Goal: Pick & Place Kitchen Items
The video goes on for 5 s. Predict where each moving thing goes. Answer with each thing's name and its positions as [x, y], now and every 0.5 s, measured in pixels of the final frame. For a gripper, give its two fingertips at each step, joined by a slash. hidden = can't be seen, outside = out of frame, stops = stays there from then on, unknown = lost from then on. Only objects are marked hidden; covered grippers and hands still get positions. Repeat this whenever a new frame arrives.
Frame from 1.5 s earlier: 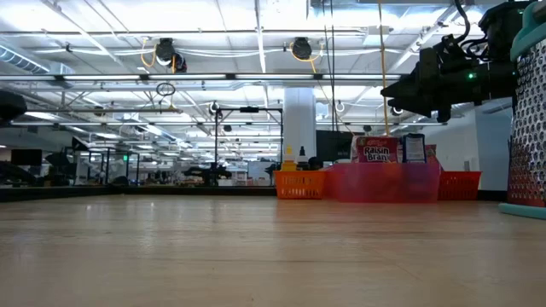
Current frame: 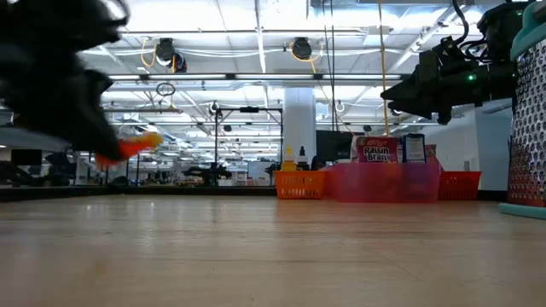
small red bottle with yellow cap: [128, 148] [220, 103] [269, 97] [288, 117] [304, 134] hidden hidden hidden hidden hidden hidden
robot's left gripper: [108, 169]/[108, 169] [231, 86]/[231, 86] [268, 91]/[268, 91] [288, 118]/[288, 118] [304, 137]/[305, 137] [299, 139]/[300, 139] [295, 141]/[301, 139] [284, 105]/[288, 102] [224, 97]/[226, 93] [168, 105]/[168, 101] [145, 106]/[143, 99]
robot's right gripper: [381, 94]/[387, 103] [381, 95]/[387, 103] [381, 94]/[387, 103] [381, 93]/[387, 102] [381, 99]/[388, 107] [381, 99]/[388, 106] [381, 99]/[388, 106] [383, 87]/[386, 96] [395, 89]/[397, 98] [408, 99]/[409, 106] [415, 91]/[413, 99]

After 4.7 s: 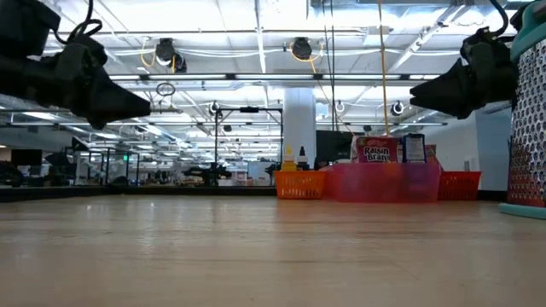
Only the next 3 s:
robot's left gripper: [154, 111]/[153, 105] [144, 97]/[141, 90] [143, 104]/[140, 97] stops
robot's right gripper: [413, 95]/[412, 103] [415, 91]/[413, 98] [415, 90]/[413, 100] [422, 80]/[415, 93] stops

